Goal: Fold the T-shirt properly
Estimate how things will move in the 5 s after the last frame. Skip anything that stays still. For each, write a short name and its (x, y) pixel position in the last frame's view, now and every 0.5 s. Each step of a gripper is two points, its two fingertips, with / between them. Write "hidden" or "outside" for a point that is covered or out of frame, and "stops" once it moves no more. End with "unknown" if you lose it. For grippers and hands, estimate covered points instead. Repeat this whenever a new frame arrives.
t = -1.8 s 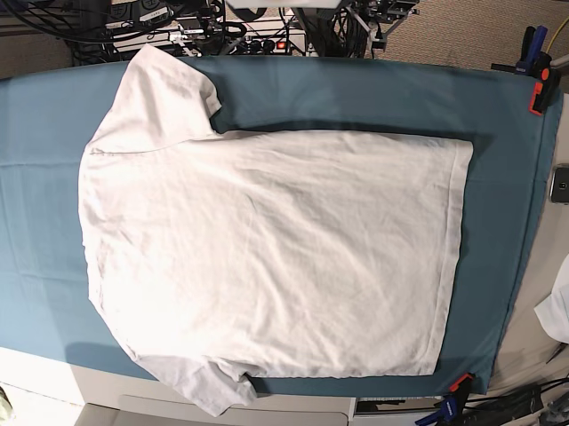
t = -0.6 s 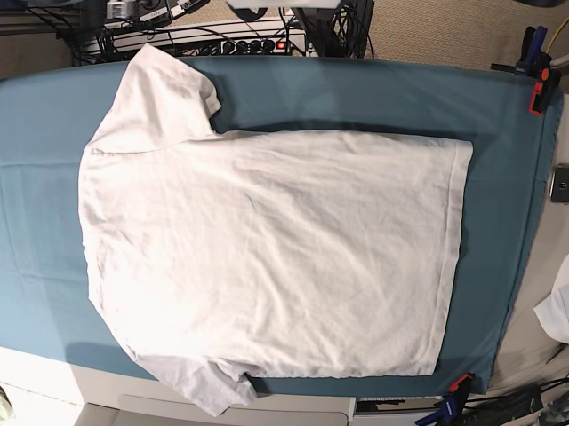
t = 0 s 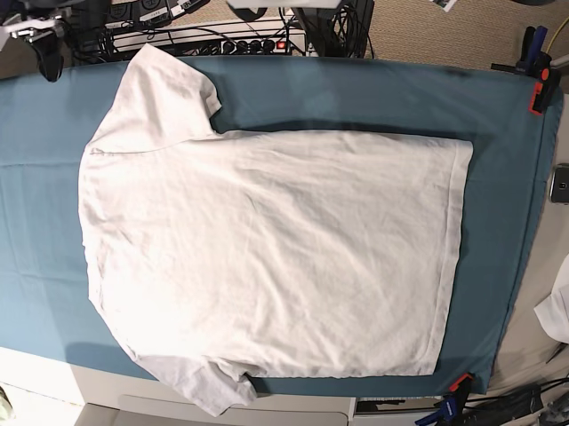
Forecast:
white T-shirt: (262, 243) (262, 243) (262, 243) (262, 243) (262, 243) (262, 243) (262, 243) (261, 239) (254, 217) (248, 198) (245, 186)
robot's left gripper: outside outside (416, 9)/outside (447, 57)/(426, 46) (512, 141)/(493, 140) (484, 144)/(469, 144) (460, 159)/(444, 157) (459, 151)/(457, 151) (452, 117)/(450, 117) (442, 83)/(440, 83) (440, 63)/(438, 62)
robot's right gripper: (63, 72)/(63, 71) (81, 87)/(78, 80) (137, 102)/(132, 96) (138, 96)/(138, 96) (135, 97)/(135, 96) (135, 97)/(135, 96) (135, 97)/(135, 96) (138, 92)/(137, 92) (102, 65)/(101, 65) (101, 43)/(100, 42) (106, 24)/(105, 24)

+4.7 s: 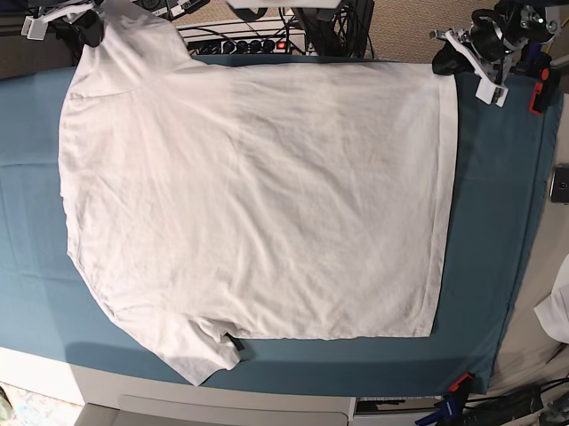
white T-shirt: (246, 193) (245, 182) (246, 184) (245, 195) (244, 210) (244, 220) (244, 226) stops
robot's left gripper: (441, 75)/(439, 74) (439, 60)/(437, 59) (441, 63)/(439, 62) (443, 102)/(441, 101) (442, 129)/(440, 128) (449, 142)/(447, 141) (451, 142)/(448, 142) (469, 151)/(445, 146) (470, 149)/(447, 144) (469, 148)/(445, 143) (463, 140)/(439, 135)
robot's right gripper: (104, 36)/(103, 36) (107, 16)/(106, 16) (100, 30)/(99, 30) (89, 102)/(88, 101) (118, 173)/(117, 173) (100, 179)/(99, 179) (96, 185)/(95, 185) (98, 188)/(88, 183) (51, 163)/(39, 150) (67, 136)/(60, 124) (76, 132)/(75, 130)

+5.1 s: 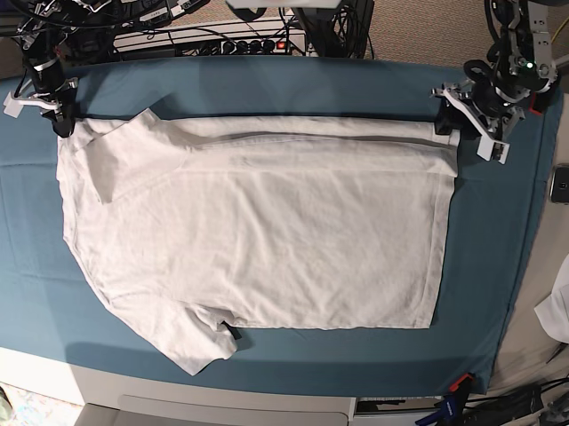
white T-shirt: (244, 225) (244, 225) (244, 225) (244, 225) (244, 225) (244, 223) (243, 217) (243, 205) (243, 191) (240, 187) (235, 185)
robot's left gripper: (465, 141)/(442, 136) (481, 140)/(462, 141) (451, 139)/(434, 137) (445, 139)/(428, 136) (443, 140)/(426, 136) (455, 138)/(445, 137) (450, 134)/(449, 134) (456, 106)/(455, 106) (459, 96)/(457, 96) (469, 99)/(451, 96) (474, 101)/(456, 97)
robot's right gripper: (76, 132)/(75, 130) (76, 132)/(75, 130) (76, 132)/(76, 130) (76, 132)/(76, 130) (76, 132)/(76, 130) (76, 132)/(76, 130) (75, 120)/(74, 118) (63, 97)/(61, 95) (60, 87)/(59, 86) (58, 90)/(56, 89) (51, 90)/(49, 88)

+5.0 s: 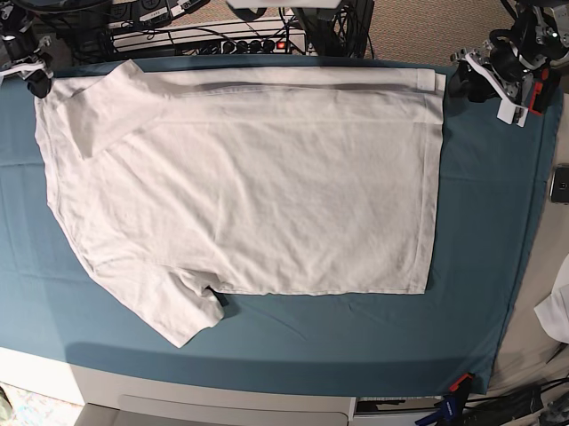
robot's left gripper: (474, 101)/(456, 97) (479, 101)/(461, 97) (517, 240)/(496, 234) (486, 307)/(470, 309) (455, 285)/(440, 291) (436, 284)/(420, 288) (428, 278)/(413, 283) (410, 277)/(405, 279) (410, 278)/(406, 280) (419, 279)/(415, 281) (422, 279)/(421, 279)
robot's right gripper: (51, 90)/(49, 88) (35, 91)/(24, 83) outside (91, 244)/(72, 242) (124, 251)/(103, 251) (125, 251)/(105, 251) (125, 251)/(105, 251) (125, 251)/(105, 251) (125, 251)/(105, 251) (125, 250)/(104, 251) (98, 249)/(79, 246)

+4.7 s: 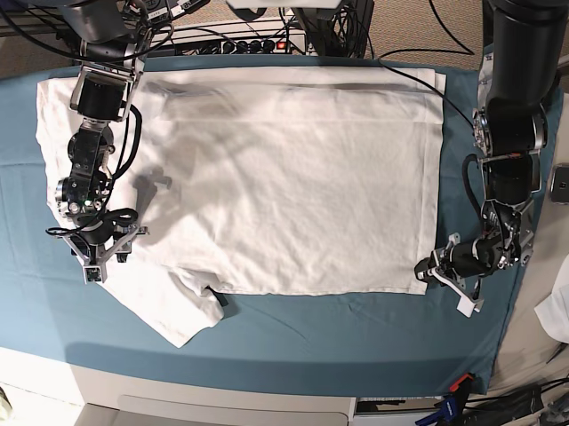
white T-shirt: (235, 185) (235, 185) (235, 185) (235, 185) (235, 185) (234, 184) (234, 182) (232, 173) (230, 159) (228, 151) (227, 146)
robot's left gripper: (422, 279)/(420, 280) (421, 279)/(420, 279) (419, 278)/(418, 278) (418, 278)/(417, 278) (418, 278)/(417, 278) (418, 278)/(417, 278) (419, 272)/(418, 273) (435, 241)/(434, 241) (439, 227)/(439, 227) (434, 205)/(433, 205) (432, 185)/(432, 185)
robot's right gripper: (125, 250)/(105, 251) (68, 247)/(51, 240) (72, 258)/(60, 247) (78, 244)/(66, 233) (101, 252)/(87, 244) (97, 246)/(95, 246) (90, 231)/(88, 231) (85, 220)/(82, 220) (67, 200)/(64, 200) (65, 180)/(62, 180) (77, 181)/(75, 181)

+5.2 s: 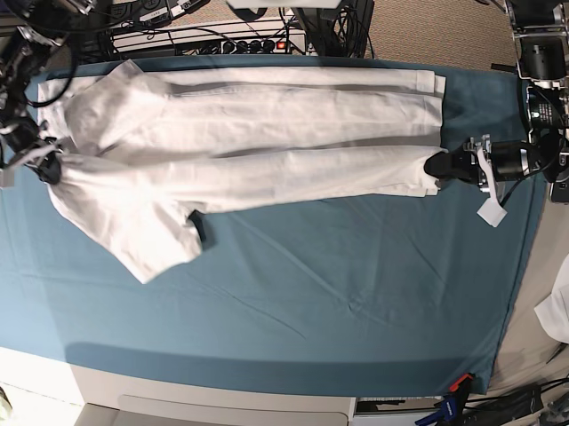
white T-shirt: (226, 145) (227, 136) (226, 134) (227, 135) (227, 135) (227, 135) (230, 133) (235, 130) (239, 126) stops
robot's left gripper: (431, 177)/(430, 176) (441, 173)/(440, 173) (441, 166)/(439, 165) (449, 181)/(439, 174) (458, 219)/(443, 204) (458, 221)/(443, 205) (457, 221)/(443, 206) (458, 221)/(443, 206) (461, 222)/(446, 207) (461, 222)/(446, 207) (452, 182)/(437, 169)
robot's right gripper: (63, 175)/(61, 175) (53, 154)/(51, 154) (55, 150)/(53, 150) (22, 180)/(8, 175) (91, 232)/(76, 230) (122, 242)/(110, 236) (140, 241)/(139, 240) (127, 224)/(125, 224) (163, 124)/(161, 126) (179, 92)/(177, 94) (163, 137)/(141, 147)

